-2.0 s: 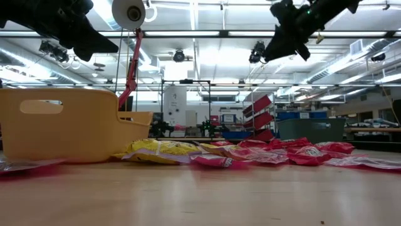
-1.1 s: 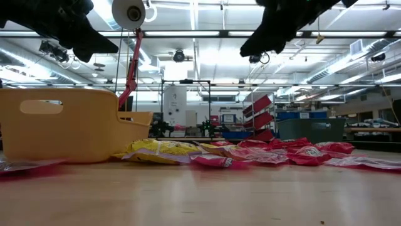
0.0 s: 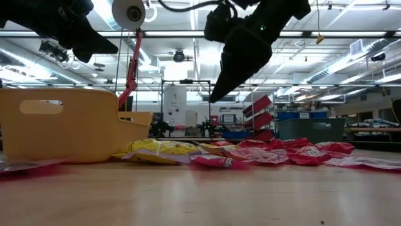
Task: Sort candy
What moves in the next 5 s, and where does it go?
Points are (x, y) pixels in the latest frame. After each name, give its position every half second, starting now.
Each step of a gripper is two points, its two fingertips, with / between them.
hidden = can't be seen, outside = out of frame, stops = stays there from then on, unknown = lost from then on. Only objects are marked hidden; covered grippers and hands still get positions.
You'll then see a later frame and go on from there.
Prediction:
yellow Sour Patch candy packet: (225, 151) (225, 151) (225, 151) (226, 151) (226, 151) (230, 151) (242, 151) stops
robot's left gripper: (117, 51)/(117, 51) (117, 52)/(117, 51) (116, 54)/(116, 54) (116, 54)/(116, 54) (116, 54)/(116, 54) (114, 57)/(114, 57) (115, 57)/(114, 57) (114, 57)/(114, 57) (114, 57)/(114, 57) (114, 57)/(114, 57) (113, 60)/(113, 60)
robot's right gripper: (213, 102)/(213, 102) (222, 118)/(220, 118) (227, 144)/(227, 138) (232, 140)/(233, 134) (225, 131)/(227, 128) (230, 155)/(232, 149) (240, 154)/(241, 148) (242, 154)/(242, 154) (237, 141)/(237, 141) (232, 138)/(232, 136) (228, 148)/(232, 141)

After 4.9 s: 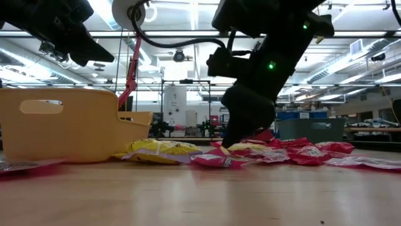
yellow Sour Patch candy packet: (244, 151) (245, 151) (244, 146) (207, 92) (171, 39) (154, 20) (150, 24) (144, 30) (145, 35) (147, 35) (148, 32)
robot's left gripper: (113, 60)/(113, 60) (113, 60)/(113, 60) (113, 60)/(113, 60) (117, 38)/(117, 38) (126, 19)/(126, 19) (140, 20)/(133, 15) (146, 23)/(137, 15) (142, 20)/(141, 20) (147, 30)/(147, 30) (149, 23)/(149, 23) (149, 21)/(149, 21)
robot's right gripper: (226, 146)/(230, 140) (228, 161)/(233, 154) (231, 161)/(231, 160) (212, 110)/(212, 110) (152, 5)/(152, 5) outside outside outside/(155, 7) (177, 24)/(180, 33) (169, 30)/(174, 39) (170, 32)/(171, 34)

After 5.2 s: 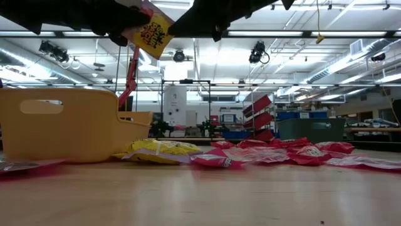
yellow Sour Patch candy packet: (148, 31) (171, 45) (237, 64) (285, 83) (300, 106) (301, 121) hidden hidden hidden hidden hidden
robot's left gripper: (150, 20)/(150, 20) (148, 43)/(142, 36) (145, 53)/(138, 46) (146, 52)/(139, 45) (145, 53)/(138, 45) (146, 54)/(140, 47) (146, 54)/(140, 47) (146, 54)/(140, 47) (147, 55)/(142, 49) stops
robot's right gripper: (171, 33)/(171, 33) (183, 44)/(183, 44) (259, 58)/(259, 58) (304, 74)/(304, 74) (309, 102)/(309, 102) (305, 122)/(305, 122) (307, 124)/(308, 124) (309, 125)/(313, 125) (309, 125)/(314, 125) stops

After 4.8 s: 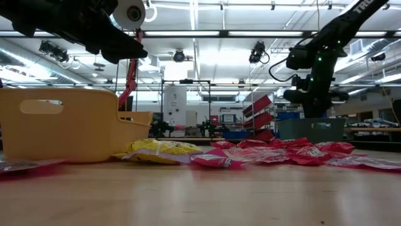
yellow Sour Patch candy packet: (177, 149) (177, 149) (177, 149) (177, 149) (177, 149) (177, 149) (177, 149) (178, 147) (180, 141) (184, 140) (194, 144)
robot's left gripper: (147, 55)/(142, 49) (147, 56)/(143, 50) (147, 56)/(143, 49) (145, 54)/(140, 45) (144, 59)/(138, 50) (137, 52)/(127, 41) (131, 60)/(122, 51) stops
robot's right gripper: (307, 122)/(313, 122) (312, 123)/(318, 122) (298, 101)/(304, 101) (263, 57)/(266, 60) (230, 48)/(232, 53) (193, 59)/(196, 63) (189, 110)/(192, 113) (192, 134)/(195, 134) (194, 148)/(198, 147) (195, 153)/(200, 152) (199, 153)/(199, 153)

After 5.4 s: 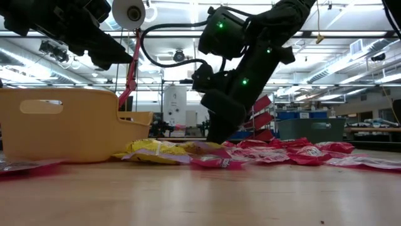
yellow Sour Patch candy packet: (200, 149) (203, 150) (203, 150) (203, 150) (203, 150) (203, 150) (204, 149) (205, 147) (207, 148) (209, 150) (211, 148)
robot's right gripper: (206, 150)/(206, 150) (206, 126)/(206, 126) (206, 132)/(211, 133) (200, 137)/(206, 138) (197, 135)/(202, 135) (207, 145)/(211, 145) (203, 142)/(205, 140) (201, 154)/(205, 153) (207, 143)/(211, 141) (207, 147)/(211, 146) (215, 155)/(221, 152)

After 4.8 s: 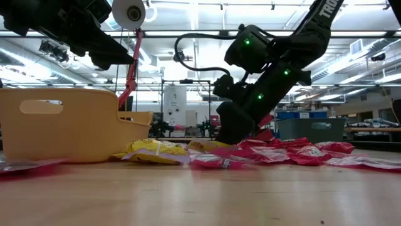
yellow Sour Patch candy packet: (211, 148) (212, 149) (207, 144) (200, 120) (190, 85) (181, 60) (178, 53) (175, 47) (174, 42) (174, 34) (175, 30)
robot's left gripper: (133, 62)/(126, 54) (133, 62)/(126, 54) (133, 62)/(126, 54) (142, 56)/(137, 48) (153, 67)/(151, 62) (161, 66)/(159, 59) (163, 62)/(162, 56) (163, 60)/(163, 60) (163, 60)/(162, 60) (165, 47)/(164, 46) (165, 46)/(165, 45)
robot's right gripper: (212, 152)/(218, 150) (219, 154)/(220, 154) (204, 129)/(204, 129) (205, 99)/(205, 99) (196, 64)/(196, 64) (187, 38)/(187, 38) (182, 27)/(182, 27) (185, 28)/(189, 28) (190, 3)/(198, 9) (189, 18)/(195, 28) (184, 14)/(189, 23)

